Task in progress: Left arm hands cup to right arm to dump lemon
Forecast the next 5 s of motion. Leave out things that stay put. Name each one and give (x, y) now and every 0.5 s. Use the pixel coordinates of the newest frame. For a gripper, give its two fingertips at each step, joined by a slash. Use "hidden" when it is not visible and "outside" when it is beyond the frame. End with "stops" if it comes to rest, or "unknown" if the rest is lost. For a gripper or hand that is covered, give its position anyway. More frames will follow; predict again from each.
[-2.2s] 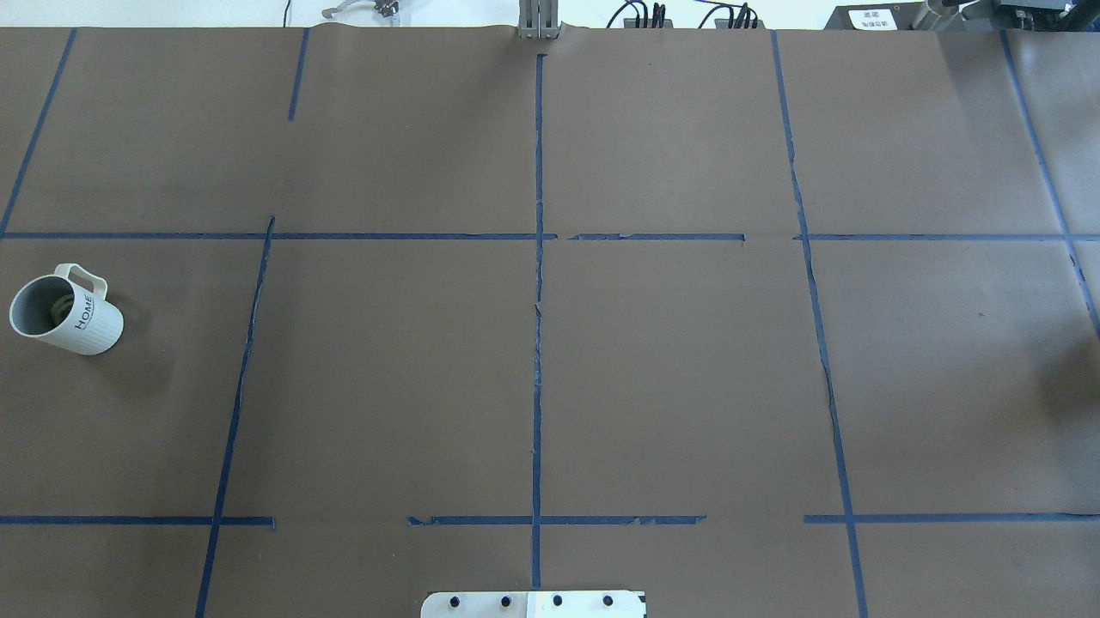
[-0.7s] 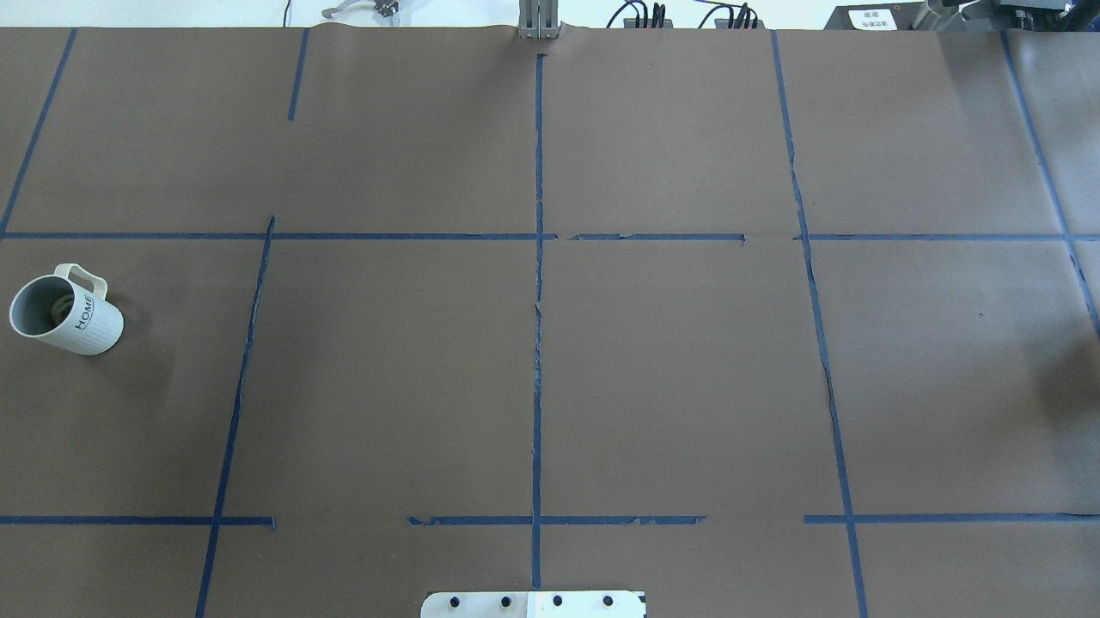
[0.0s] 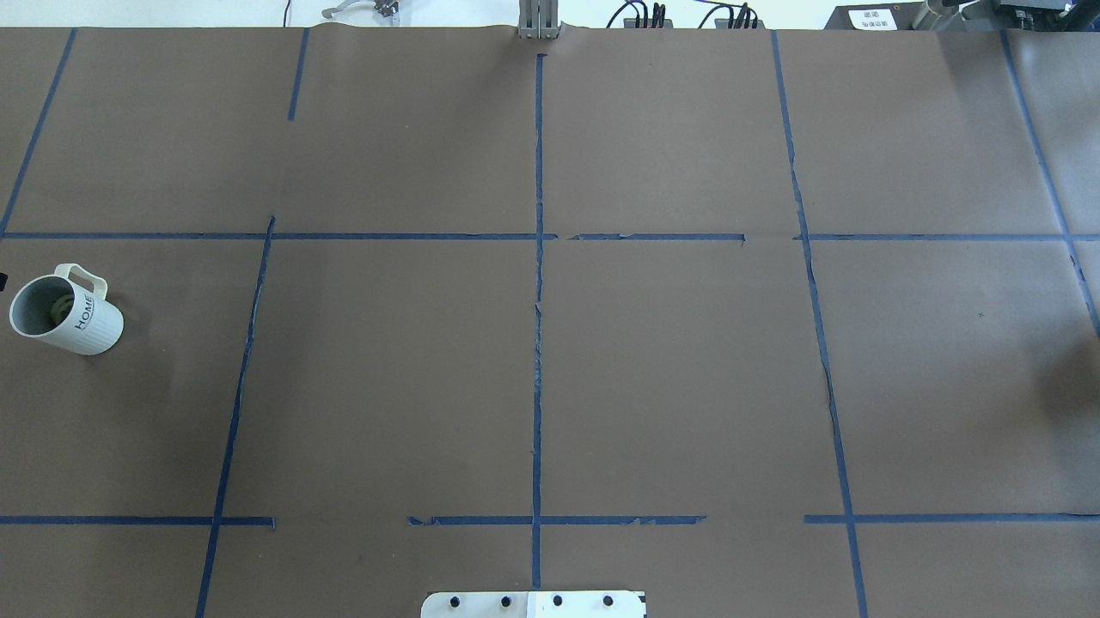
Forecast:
white mug: (69, 314) (69, 314) (69, 314) (69, 314) (69, 314) (59, 300) (114, 250) (189, 194) (285, 175) (381, 186) (458, 201)
yellow-green lemon: (64, 312) (64, 312) (64, 312) (64, 312) (64, 312) (55, 299) (108, 247) (167, 196) hidden hidden hidden
robot's left gripper: outside outside/(40, 300) outside/(46, 305) (16, 304)/(38, 305) (22, 308)/(35, 308) (13, 299)/(16, 299) (49, 250)/(52, 250) (138, 193)/(141, 192) (239, 182)/(242, 180) (339, 196)/(341, 194) (418, 212)/(421, 210)
robot's right gripper: outside outside outside outside outside outside outside (1026, 149)/(1066, 105) (826, 155)/(863, 109) (618, 235)/(661, 185) (532, 284)/(583, 230)

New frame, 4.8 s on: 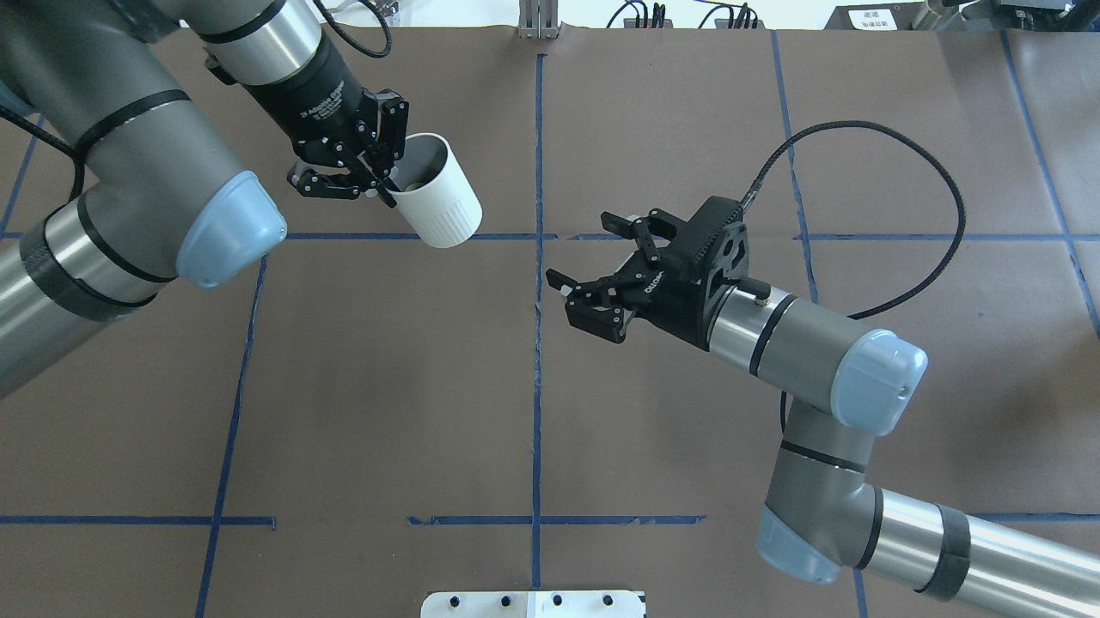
white mug: (433, 191) (491, 217) (526, 241) (546, 246) (556, 247) (557, 251) (554, 258) (553, 263) (616, 226) (728, 180) (915, 175)
yellow-green lemon: hidden hidden (514, 241) (531, 248) (541, 251) (543, 255) (543, 263) (544, 269) hidden hidden hidden
robot's left gripper: (391, 202)/(393, 200) (454, 233)/(456, 231) (486, 254)/(489, 252) (506, 264)/(508, 262) (515, 264)/(517, 262) (517, 265)/(519, 262) (487, 268)/(529, 230) (401, 277)/(471, 230) (311, 284)/(381, 263) (196, 257)/(263, 265) (73, 261)/(143, 275)
robot's right gripper: (551, 272)/(601, 219) (527, 289)/(578, 233) (529, 293)/(578, 233) (529, 293)/(578, 233) (529, 294)/(578, 233) (528, 295)/(575, 236) (528, 308)/(570, 255) (532, 307)/(573, 255) (569, 272)/(618, 233) (689, 215)/(744, 187) (868, 205)/(926, 180)

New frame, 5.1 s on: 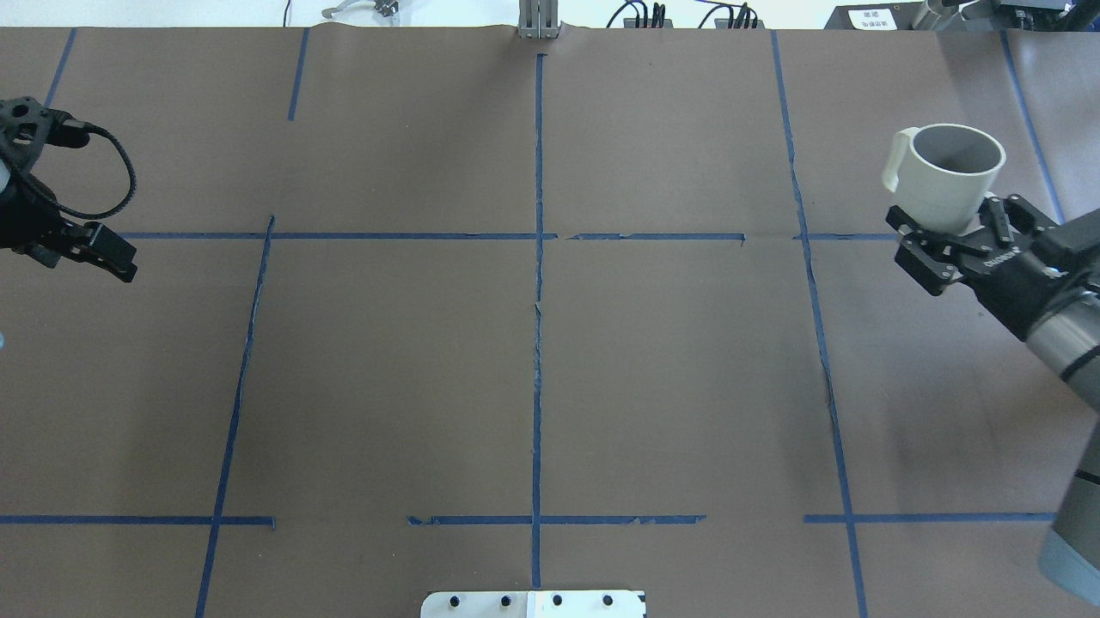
white mug: (945, 177) (1082, 200) hidden hidden hidden hidden hidden hidden hidden hidden hidden
robot's right gripper: (893, 210)/(953, 186) (1062, 239)/outside outside outside outside outside outside outside outside outside outside

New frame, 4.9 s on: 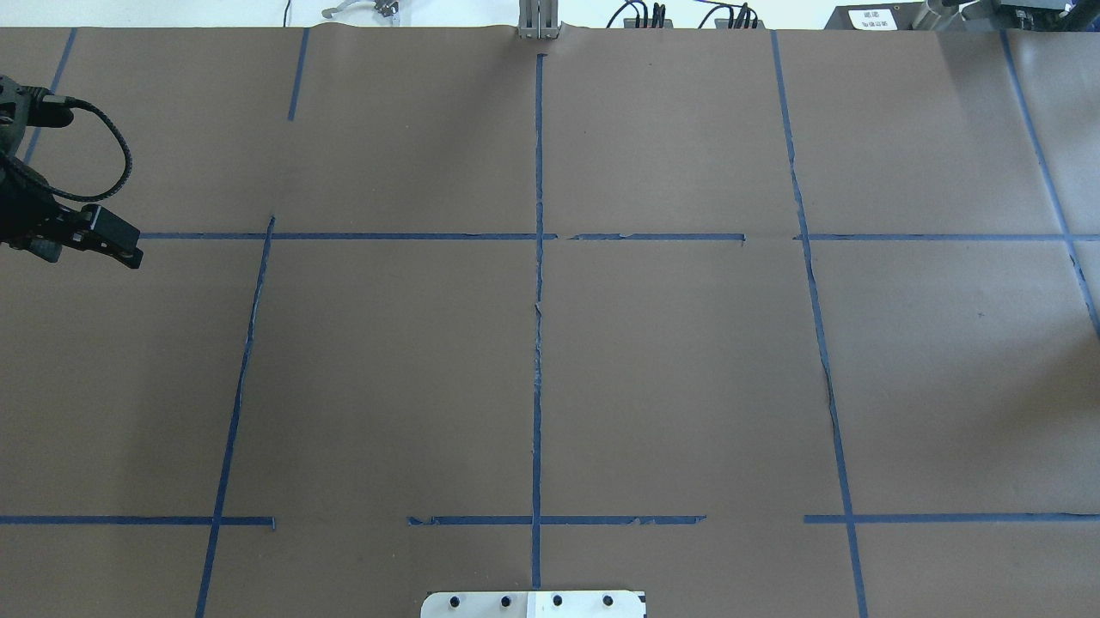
white mug: hidden hidden hidden hidden hidden (997, 76) (797, 118) (632, 182) (557, 215) (533, 224) (526, 231)
robot's left gripper: (61, 256)/(136, 262) (61, 258)/(137, 263) (61, 259)/(136, 264) (62, 261)/(137, 267) (72, 264)/(146, 270) (132, 266)/(202, 276) (219, 242)/(288, 252) (270, 223)/(342, 225) (339, 203)/(412, 187) (391, 201)/(453, 179) (428, 220)/(479, 200)
robot's right gripper: outside outside outside outside outside (986, 113)/(1039, 103) (741, 158)/(796, 126) (605, 231)/(653, 191) (536, 252)/(587, 220) (507, 257)/(562, 228) (501, 265)/(557, 237)

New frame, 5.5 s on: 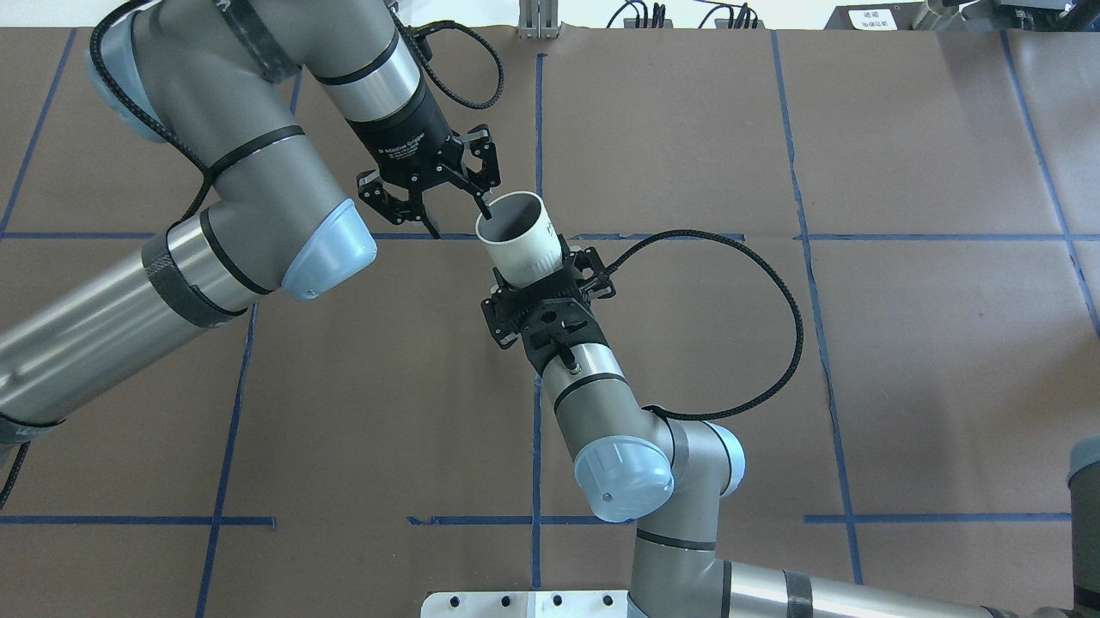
white mug: (519, 239) (515, 240) (511, 241) (509, 242) (510, 242) (509, 243) (500, 233) (433, 204) (342, 169) (231, 178) (119, 231)
robot's left gripper: (440, 233)/(486, 215) (444, 239)/(488, 222) (453, 246)/(489, 232) (467, 245)/(481, 240) (470, 245)/(477, 243) (471, 245)/(474, 244) (465, 239)/(468, 238) (416, 169)/(419, 168) (316, 153)/(319, 152) (190, 168)/(192, 167) (71, 222)/(74, 222)
robot's right gripper: (498, 269)/(555, 241) (489, 272)/(545, 243) (486, 272)/(543, 243) (486, 272)/(543, 243) (486, 272)/(543, 243) (483, 277)/(547, 244) (485, 279)/(548, 246) (488, 281)/(551, 248) (481, 256)/(545, 222) (528, 209)/(589, 177) (658, 184)/(717, 160)

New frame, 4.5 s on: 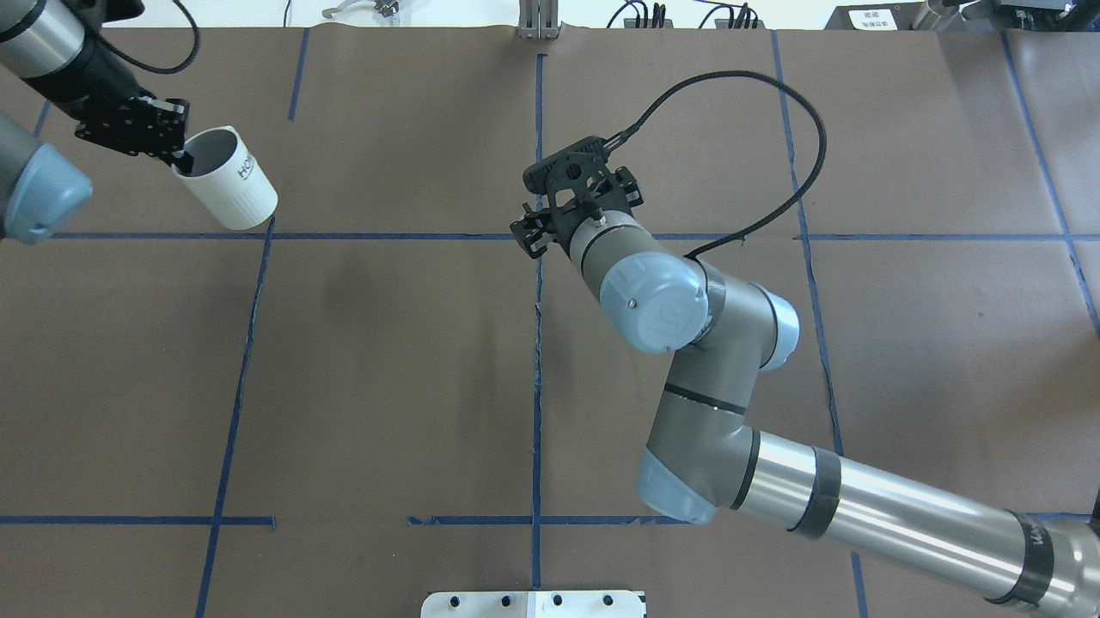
white mug: (225, 179) (114, 233) (99, 269) (96, 298) (95, 316) (90, 323) stops
robot's left gripper: (184, 170)/(187, 170) (66, 225)/(69, 225) (37, 261)/(40, 262) (56, 288)/(59, 288) (54, 306)/(57, 306) (46, 314)/(55, 315) outside/(48, 327) outside outside outside outside
robot's right gripper: (533, 207)/(593, 176) (665, 183)/(724, 160) (803, 169)/(861, 151) (937, 176)/(992, 159) (978, 183)/(1033, 170) (998, 191)/(1052, 176) (1041, 209)/(1095, 192) outside outside outside outside

